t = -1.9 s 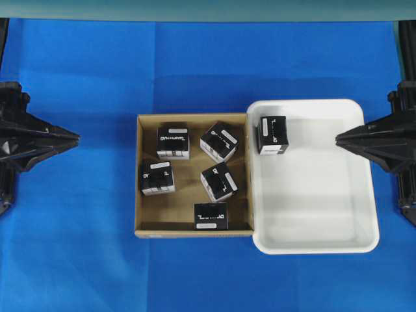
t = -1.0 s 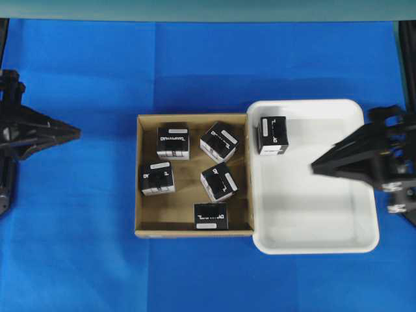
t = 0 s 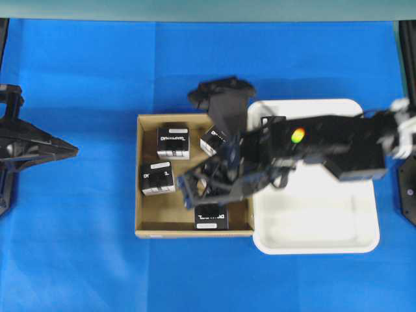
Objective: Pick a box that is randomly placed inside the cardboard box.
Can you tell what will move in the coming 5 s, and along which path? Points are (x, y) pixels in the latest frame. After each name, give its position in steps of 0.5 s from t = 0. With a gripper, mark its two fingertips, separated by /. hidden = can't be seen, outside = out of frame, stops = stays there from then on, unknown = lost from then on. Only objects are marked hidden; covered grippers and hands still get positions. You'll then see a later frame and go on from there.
small black Dynamixel box: (211, 216) (211, 216) (211, 216) (211, 216) (209, 216) (208, 216) (206, 216) (205, 216) (207, 216) hidden (221, 210)
robot's left gripper: (76, 151)/(76, 151) (76, 153)/(76, 153) (75, 156)/(75, 156) (73, 157)/(73, 157) stops
robot's right gripper: (207, 187)/(209, 187) (212, 207)/(223, 204) (191, 201)/(234, 197) (194, 208)/(237, 207) (192, 208)/(234, 207) (183, 207)/(226, 207) (182, 205)/(225, 205) (181, 206)/(223, 207) (184, 207)/(226, 208) (191, 210)/(227, 209) (187, 203)/(221, 203)

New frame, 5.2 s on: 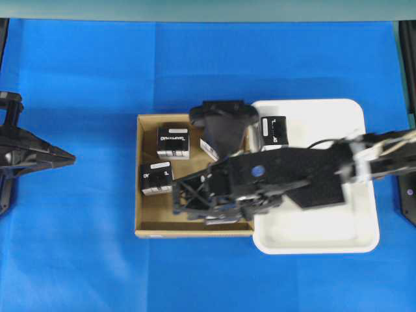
small black Dynamixel box: (221, 210) hidden hidden (320, 123) (320, 130) (317, 132) (313, 134) (310, 136) (310, 133) (310, 133) hidden
robot's left gripper: (74, 159)/(74, 159) (74, 159)/(74, 159) (72, 159)/(72, 159) (72, 160)/(72, 160) (72, 160)/(72, 160) (72, 160)/(72, 160) (73, 160)/(73, 160) (74, 161)/(74, 161) (74, 161)/(74, 161) (67, 159)/(67, 159) (66, 152)/(66, 152)
robot's right gripper: (198, 199)/(234, 195) (234, 171)/(272, 156) (279, 146)/(314, 127) (301, 115)/(334, 112) (302, 120)/(333, 121) (295, 125)/(326, 127) (296, 127)/(326, 129) (290, 126)/(330, 124) (283, 92)/(324, 83) (241, 126)/(263, 89) (240, 161)/(245, 110)

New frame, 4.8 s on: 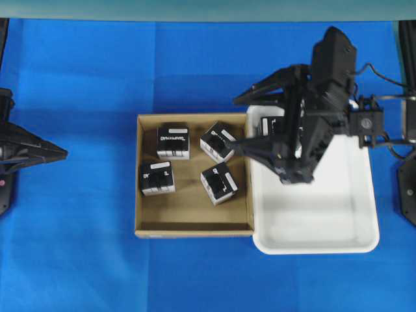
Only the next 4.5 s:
robot's left gripper: (66, 154)/(66, 154) (64, 151)/(64, 151) (47, 144)/(47, 144) (45, 147)/(45, 147) (42, 152)/(42, 152) (49, 153)/(49, 153) stops
robot's right gripper: (229, 148)/(238, 100) (260, 174)/(260, 119) (281, 191)/(273, 129) (303, 202)/(292, 140) (303, 195)/(293, 133) (300, 181)/(294, 120) (302, 180)/(296, 121) (312, 180)/(305, 120) stops

